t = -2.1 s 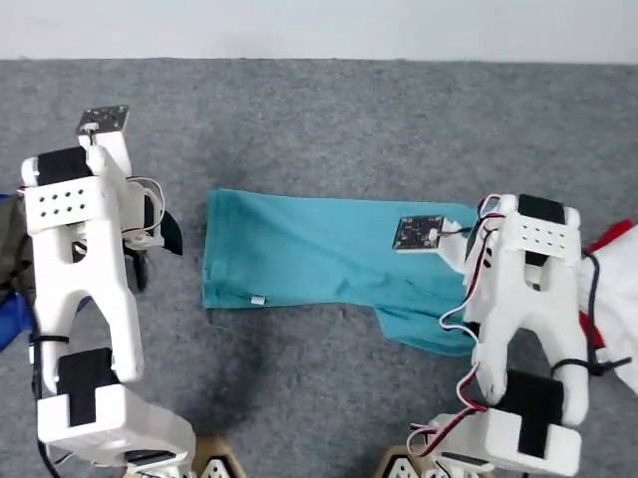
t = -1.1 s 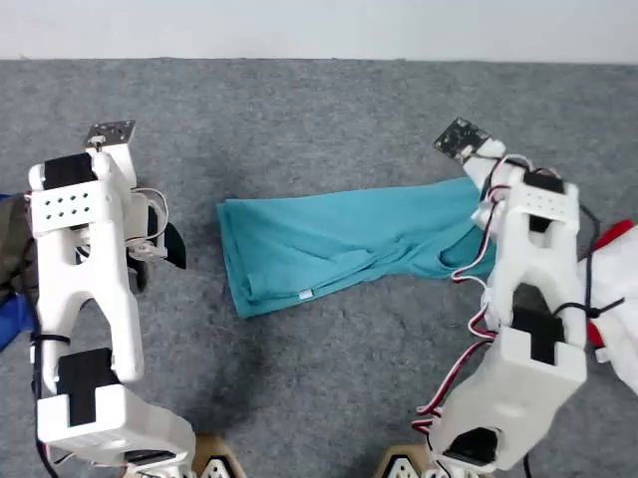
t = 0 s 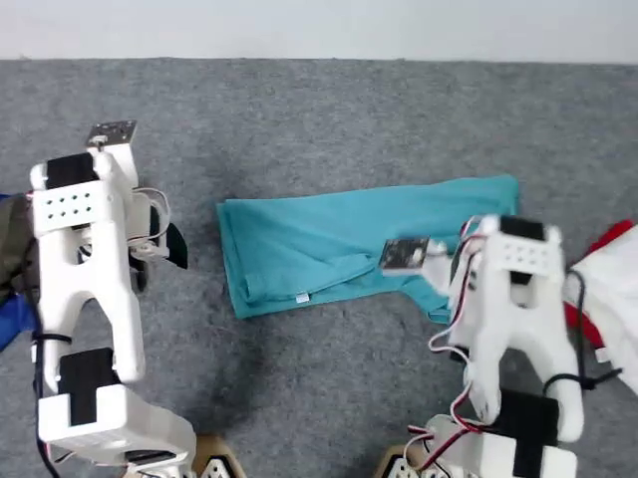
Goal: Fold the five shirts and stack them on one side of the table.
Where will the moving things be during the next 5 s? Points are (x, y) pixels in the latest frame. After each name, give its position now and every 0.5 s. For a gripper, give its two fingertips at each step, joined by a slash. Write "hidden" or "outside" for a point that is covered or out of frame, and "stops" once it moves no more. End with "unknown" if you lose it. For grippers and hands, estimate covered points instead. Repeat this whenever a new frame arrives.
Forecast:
teal shirt: (374, 247) (374, 247) (371, 244) (367, 241) (366, 240) (366, 239) (366, 239) (366, 238) (366, 237) (374, 233) (402, 234)
left gripper: (186, 269)/(142, 292) (205, 271)/(161, 273) (209, 274)/(165, 272) (209, 278)/(166, 275) (219, 280)/(176, 278) (228, 281)/(186, 281) (235, 277)/(200, 277) (238, 269)/(216, 268) (242, 261)/(233, 259) (302, 225)/(293, 221) (451, 257)/(443, 251)
right gripper: (477, 321)/(459, 314) (472, 342)/(457, 333) (471, 308)/(460, 300) (472, 261)/(464, 254) (467, 240)/(456, 235) (462, 219)/(448, 217) (496, 231)/(481, 227) (554, 264)/(541, 257) (613, 297)/(601, 287) (630, 311)/(620, 301) outside

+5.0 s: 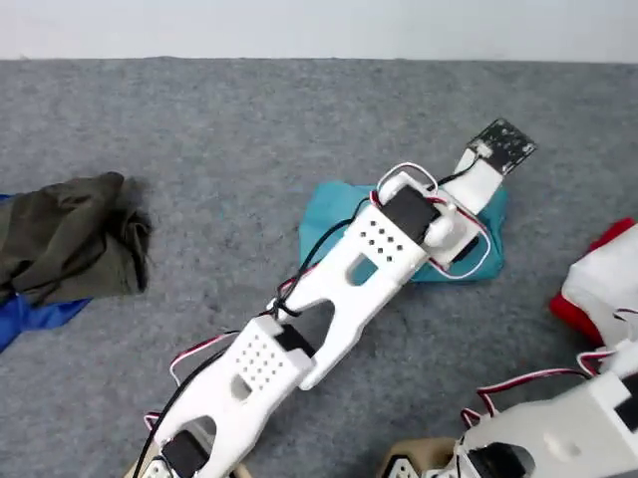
teal shirt: (402, 234) (402, 234) (402, 234) (402, 234) (407, 231) (412, 228) (425, 226) (456, 228) (452, 228) (449, 228) (445, 228)
left gripper: (451, 257)/(443, 251) (368, 257)/(349, 255) (284, 258)/(255, 258) (201, 258)/(161, 262) (194, 274)/(163, 276) (186, 291)/(165, 291) (180, 304)/(166, 303) (180, 304)/(167, 303) (180, 307)/(167, 306) stops
right gripper: outside outside outside (374, 251)/(359, 247) (392, 235)/(378, 230) (410, 220)/(397, 213) (442, 209)/(430, 200) (512, 216)/(496, 206) (505, 224)/(485, 214) (499, 232)/(474, 222) (489, 236)/(465, 227)

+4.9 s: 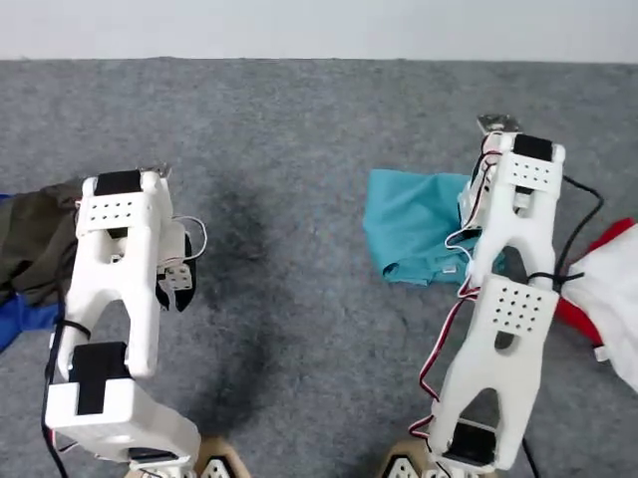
teal shirt: (446, 228) (462, 216) (551, 190) (621, 257) (624, 270) (628, 284) (626, 279) stops
dark olive shirt: (68, 241) (68, 241) (68, 241) (68, 241) (68, 241) (68, 241) (69, 241) (76, 236) (132, 227) (286, 238) (267, 244)
left gripper: (180, 311)/(167, 310) (180, 311)/(167, 310) (180, 311)/(167, 310) (181, 304)/(166, 304) (182, 270)/(159, 274) (183, 237)/(152, 244) (137, 239)/(123, 283) (94, 233)/(71, 256) (164, 212)/(154, 215) (293, 220)/(265, 227) (268, 188)/(179, 233)
right gripper: (493, 239)/(465, 229) (495, 213)/(486, 208) (584, 190)/(575, 185) (636, 294)/(632, 287) outside outside (496, 240)/(475, 228) (509, 270)/(487, 261) (514, 294)/(501, 288) (505, 296)/(492, 290) (434, 286)/(414, 279)

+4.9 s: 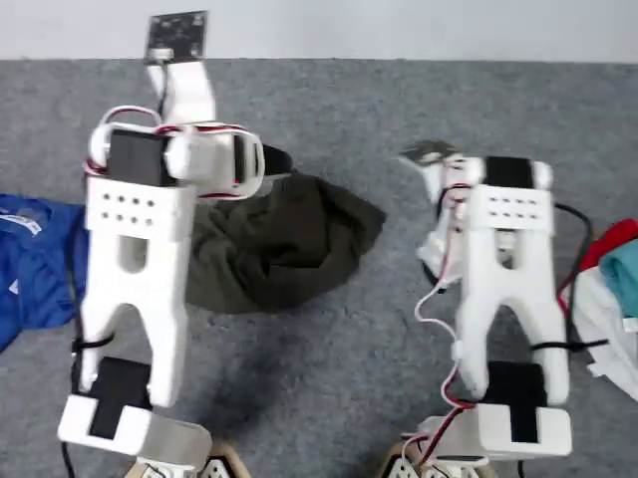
dark olive shirt: (267, 244) (267, 244) (271, 249) (301, 277) (318, 287) (322, 286) (325, 292) (332, 313) (339, 335) (344, 352) (344, 352)
left gripper: (291, 164)/(194, 214) (175, 281)/(120, 307) (190, 330)/(137, 350) (166, 337)/(142, 344) (161, 335)/(148, 337) (182, 327)/(168, 334) (200, 336)/(189, 339) (200, 325)/(190, 326) (201, 314)/(191, 312) (201, 306)/(191, 302) (201, 306)/(191, 302)
right gripper: (454, 291)/(435, 285) (357, 265)/(331, 257) (337, 255)/(325, 249) (384, 300)/(373, 294) (427, 300)/(415, 293) (416, 284)/(397, 277) (363, 294)/(348, 287) (383, 309)/(369, 302) (403, 324)/(390, 317) (422, 330)/(410, 322) (441, 295)/(427, 288)

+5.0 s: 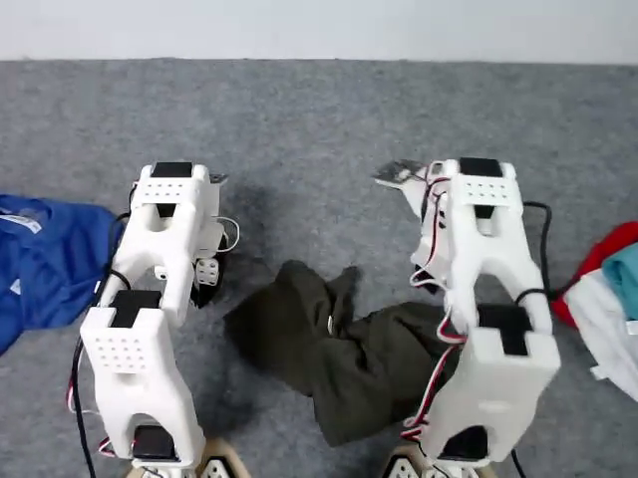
dark olive shirt: (344, 352) (344, 352) (340, 354) (336, 356) (330, 348) (335, 331) (361, 315) (388, 299) (393, 296) (394, 297) (399, 329)
left gripper: (201, 306)/(191, 302) (201, 306)/(191, 302) (201, 306)/(191, 302) (201, 306)/(191, 302) (201, 312)/(191, 308) (199, 322)/(189, 317) stops
right gripper: (441, 295)/(427, 288) (437, 325)/(419, 318) (435, 296)/(416, 287) (424, 310)/(408, 301) (406, 334)/(394, 327) (401, 286)/(391, 279) (407, 252)/(396, 245) (413, 218)/(402, 210) (408, 241)/(392, 233) (423, 233)/(411, 225) (491, 311)/(481, 303)

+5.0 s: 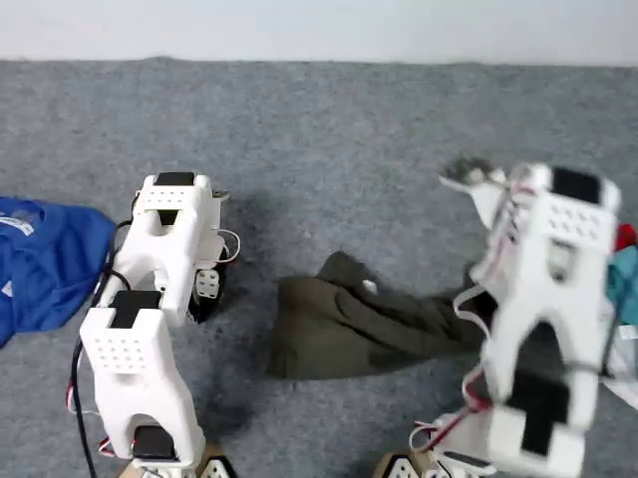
dark olive shirt: (399, 329) (409, 344) (411, 344) (422, 344) (424, 342) (407, 314) (337, 271) (337, 271) (340, 266) (342, 260) (344, 257)
left gripper: (199, 322)/(189, 317) (238, 297)/(229, 291) (355, 277)/(321, 265) (372, 297)/(332, 282) (348, 294)/(333, 287) (317, 231)/(308, 227) (204, 162)/(194, 164) (202, 139)/(164, 169) (204, 178)/(161, 200) (205, 217)/(158, 230) (206, 240)/(155, 248)
right gripper: (491, 311)/(481, 303) (508, 366)/(497, 358) (506, 383)/(493, 374) (550, 374)/(532, 361) (558, 372)/(539, 358) (558, 372)/(539, 358) (558, 372)/(539, 358) (500, 339)/(480, 327) (481, 290)/(465, 279) (462, 241)/(449, 232) (451, 211)/(440, 203)

